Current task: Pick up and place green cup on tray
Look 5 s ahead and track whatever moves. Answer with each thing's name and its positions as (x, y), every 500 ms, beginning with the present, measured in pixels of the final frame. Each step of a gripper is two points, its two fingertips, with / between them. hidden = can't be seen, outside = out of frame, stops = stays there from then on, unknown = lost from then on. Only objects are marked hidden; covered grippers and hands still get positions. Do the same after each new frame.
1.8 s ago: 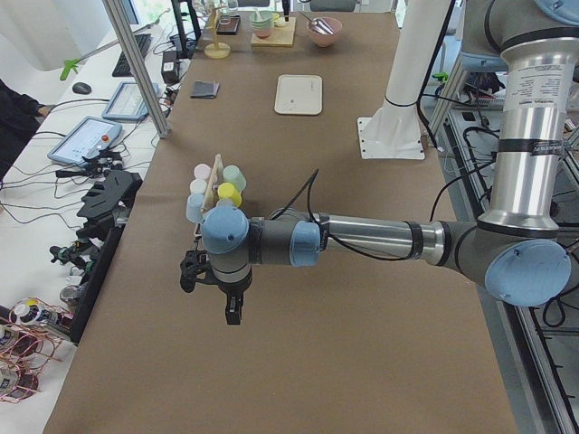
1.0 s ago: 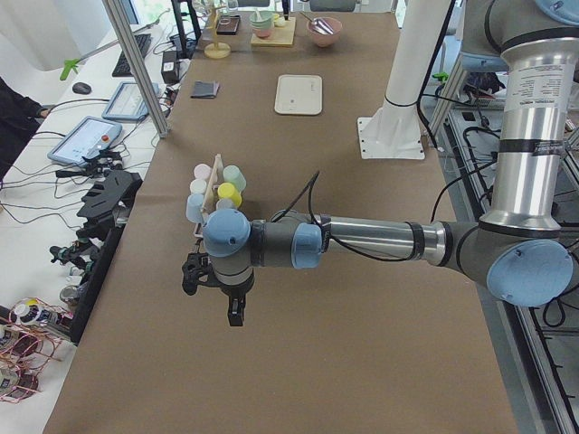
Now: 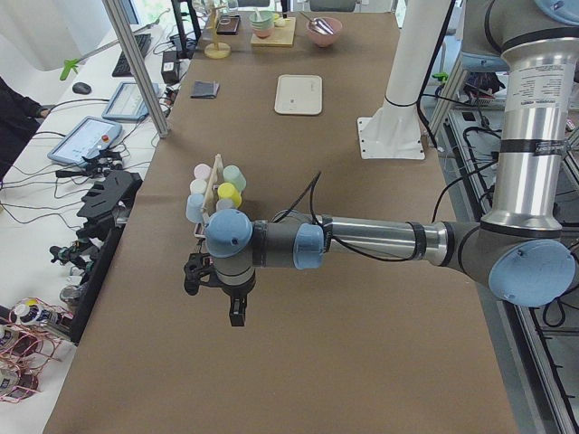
robot's left gripper: (241, 318)/(244, 284) (240, 316)/(244, 282) (238, 313)/(242, 279) (235, 285)/(236, 253) (253, 213)/(256, 187) (258, 159)/(263, 139) (271, 141)/(281, 124) (264, 150)/(284, 153) (258, 151)/(275, 169) (257, 161)/(269, 182) (256, 168)/(264, 187)
robot's right gripper: (286, 19)/(284, 11) (286, 19)/(285, 11) (286, 19)/(286, 11) (286, 19)/(285, 11) (284, 21)/(285, 14) (287, 37)/(287, 30) (291, 59)/(291, 52) (293, 71)/(292, 65) (293, 74)/(293, 69) (294, 76)/(294, 72) (294, 79)/(294, 75)

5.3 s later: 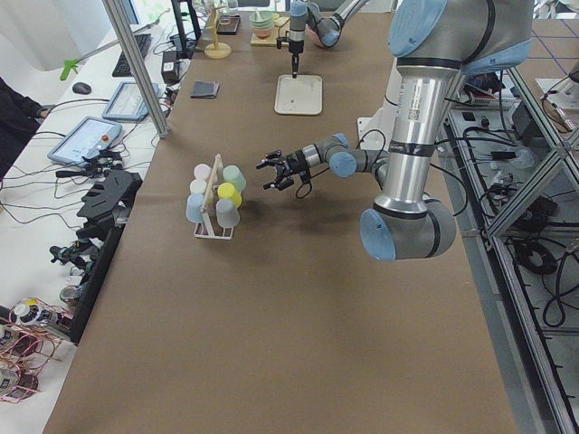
pale green cup: (234, 178) (234, 178) (234, 178) (234, 178) (234, 178) (233, 177) (232, 176) (228, 171) (223, 165) (223, 159) (224, 153)
cream tray: (299, 95) (299, 95) (300, 96) (301, 96) (303, 96) (298, 100) (290, 106) (283, 114) (276, 122) (278, 128) (279, 133)
robot's left gripper: (256, 168)/(263, 187) (250, 164)/(257, 182) (240, 171)/(247, 189) (234, 172)/(241, 190) (230, 170)/(237, 188) (227, 171)/(234, 189) (224, 171)/(230, 188) (217, 167)/(222, 181) (215, 161)/(219, 174) (216, 156)/(219, 169) (218, 147)/(220, 161)
robot's right gripper: (294, 79)/(294, 77) (294, 78)/(294, 77) (294, 78)/(294, 78) (294, 78)/(294, 78) (294, 78)/(294, 78) (293, 79)/(293, 79) (283, 84)/(283, 84) (277, 92)/(277, 92) (272, 98)/(272, 97) (269, 104)/(269, 103) (272, 108)/(273, 107)

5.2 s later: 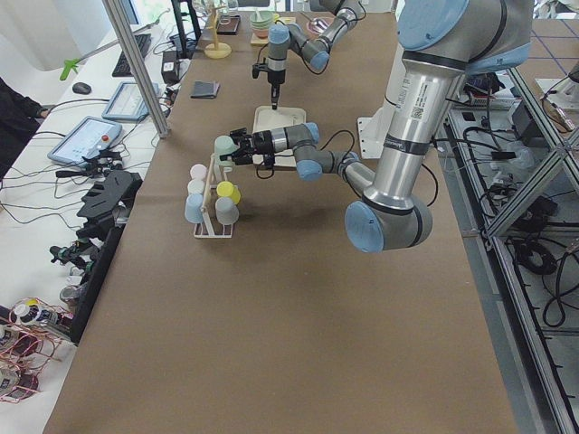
pale green cup: (224, 150) (223, 143) (217, 131) (216, 129) (219, 127) (227, 123) (237, 116) (244, 112) (248, 110) (252, 107) (258, 110)
robot's left gripper: (218, 143)/(219, 157) (217, 137)/(218, 152) (210, 123)/(210, 140) (208, 118)/(208, 137) (211, 118)/(213, 138) (218, 117)/(227, 131) (226, 121)/(239, 126) (237, 111)/(251, 109) (243, 106)/(256, 99) (250, 108)/(263, 101) (263, 117)/(276, 110)
robot's right gripper: (273, 109)/(273, 109) (275, 111)/(275, 111) (275, 113)/(276, 112) (276, 114)/(276, 113) (276, 115)/(276, 115) (276, 117)/(276, 116) (274, 117)/(275, 109) (268, 100)/(270, 90) (268, 72)/(270, 64) (283, 45)/(283, 36) (295, 23)/(293, 14)

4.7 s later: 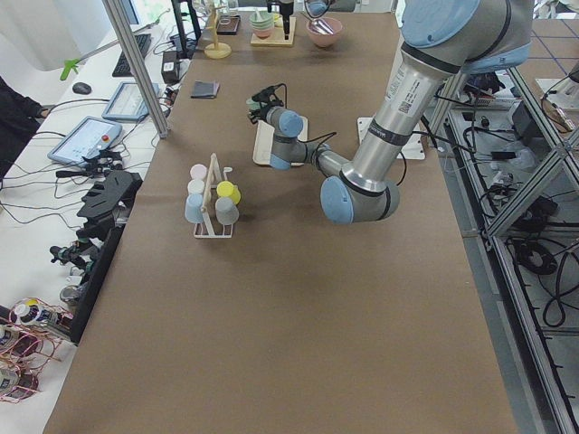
pale green cup: (253, 107) (261, 112) (273, 117) (279, 121) stops
robot's left gripper: (253, 112)/(266, 104) (266, 119)/(279, 112) (273, 123)/(286, 117) (278, 124)/(291, 118) (278, 126)/(291, 123) (275, 128)/(289, 126) (275, 121)/(289, 119) (275, 122)/(289, 120) (274, 125)/(290, 122) (274, 122)/(292, 119) (274, 103)/(293, 97)
robot's right gripper: (288, 37)/(287, 29) (297, 17)/(296, 8) (300, 8)/outside stops

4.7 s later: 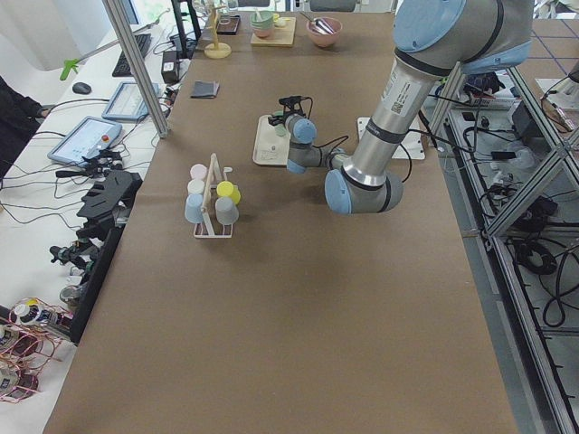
robot's left gripper: (274, 117)/(293, 114) (274, 97)/(293, 91) (256, 80)/(274, 73) (204, 93)/(220, 89) (181, 150)/(194, 137) (193, 205)/(200, 185) (214, 246)/(216, 222) (227, 278)/(229, 250) (233, 308)/(237, 276) (235, 313)/(239, 281) (238, 316)/(242, 284)

